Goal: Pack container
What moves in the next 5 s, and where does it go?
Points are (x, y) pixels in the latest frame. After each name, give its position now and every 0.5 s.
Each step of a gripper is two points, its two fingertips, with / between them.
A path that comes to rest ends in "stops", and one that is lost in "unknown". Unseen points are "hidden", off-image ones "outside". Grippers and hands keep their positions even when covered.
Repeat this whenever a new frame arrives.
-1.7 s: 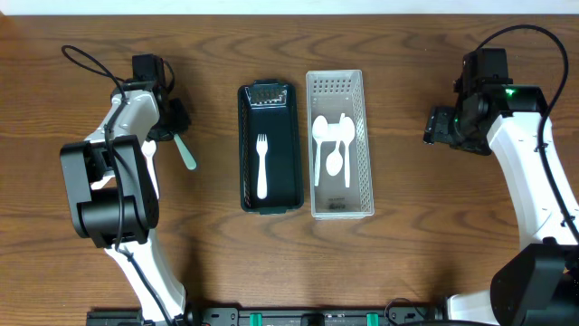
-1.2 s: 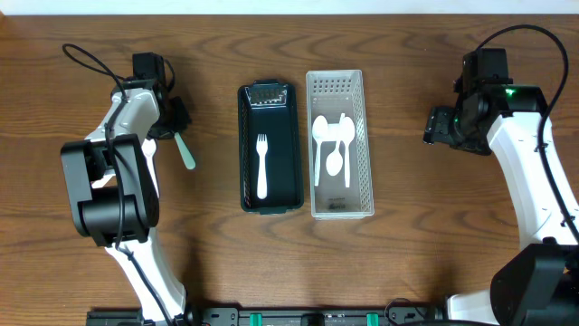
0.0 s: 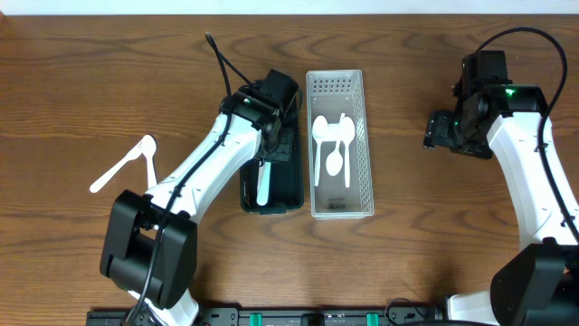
mint green plastic fork: (265, 173) (278, 174) stops
white plastic fork: (119, 167) (119, 167) (119, 167) (119, 167) (119, 167) (119, 167) (119, 167) (119, 165) (118, 163) (109, 152) (163, 139)
robot's left gripper: (264, 151)/(273, 153) (242, 145)/(270, 150) (103, 124)/(143, 120) (83, 149)/(123, 149) (96, 156)/(132, 166) (101, 155)/(133, 170) (105, 156)/(133, 171) (114, 159)/(125, 164) (118, 161)/(120, 162) (112, 155)/(115, 156) (150, 122)/(153, 122)

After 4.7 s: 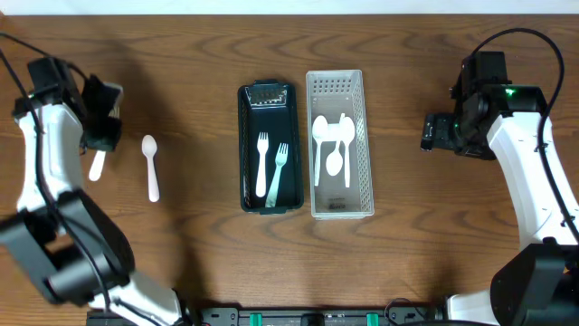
white plastic fork: (104, 146) (202, 134) (257, 143) (263, 151) (267, 151) stops
robot's left gripper: (106, 139)/(109, 139) (200, 122)/(203, 122) (255, 135)/(258, 136) (254, 140)/(270, 141) (179, 114)/(219, 110) (106, 149)/(146, 136) (131, 163)/(167, 155) (134, 163)/(169, 156) (141, 165)/(166, 160) (149, 165)/(158, 163) (152, 165)/(155, 164)

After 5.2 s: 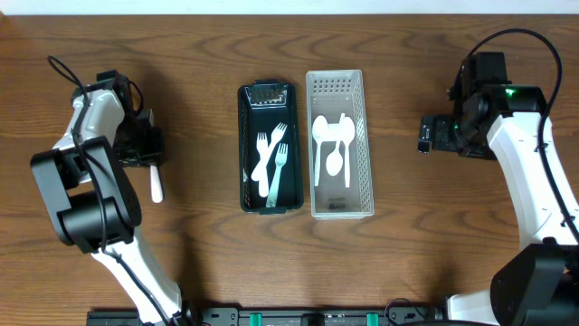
white plastic spoon: (154, 168) (185, 141) (245, 140) (263, 154) (265, 159) (265, 158) (264, 159) (261, 159) stops
clear perforated basket: (339, 145) (339, 145) (339, 145) (339, 145) (339, 145) (339, 145) (336, 145) (328, 146) (324, 146) stops
robot's left gripper: (152, 165)/(154, 164) (184, 122)/(186, 122) (257, 129)/(259, 129) (254, 140)/(271, 144) (218, 118)/(246, 123) (131, 118)/(167, 112) (125, 119)/(161, 112) (125, 119)/(161, 112) (122, 120)/(164, 112) (117, 116)/(168, 108) (99, 107)/(155, 96)
robot's right gripper: (424, 144)/(471, 150) (424, 144)/(471, 150) (424, 144)/(471, 150) (424, 144)/(471, 150) (438, 141)/(451, 143) (406, 141)/(407, 141) (376, 139)/(378, 139) (356, 141)/(358, 141) (361, 139)/(370, 137) (411, 86)/(457, 83) (443, 77)/(495, 78)

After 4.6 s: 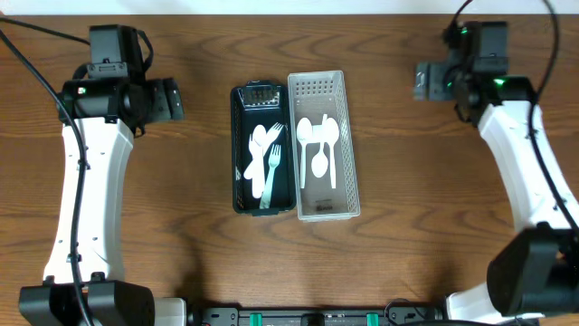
robot's left gripper: (116, 108)/(167, 99) (91, 112)/(149, 99) (97, 194)/(154, 177) (104, 220)/(159, 203) stops
robot's right gripper: (421, 73)/(469, 71) (449, 80)/(503, 82) (452, 153)/(510, 156) (444, 200)/(499, 202) (439, 226)/(492, 228) (443, 228)/(499, 230) (433, 195)/(489, 192) (423, 176)/(476, 173) (421, 181)/(472, 180) stops

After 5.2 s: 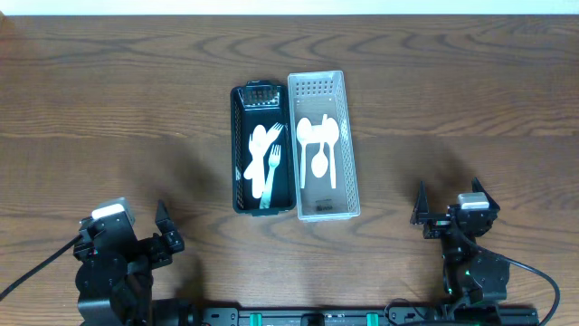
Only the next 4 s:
robot's left gripper: (105, 220)/(160, 204) (105, 220)/(160, 204) (113, 234)/(167, 219) (117, 190)/(169, 178) (131, 189)/(181, 181) (151, 187)/(200, 188) (158, 186)/(206, 189) stops

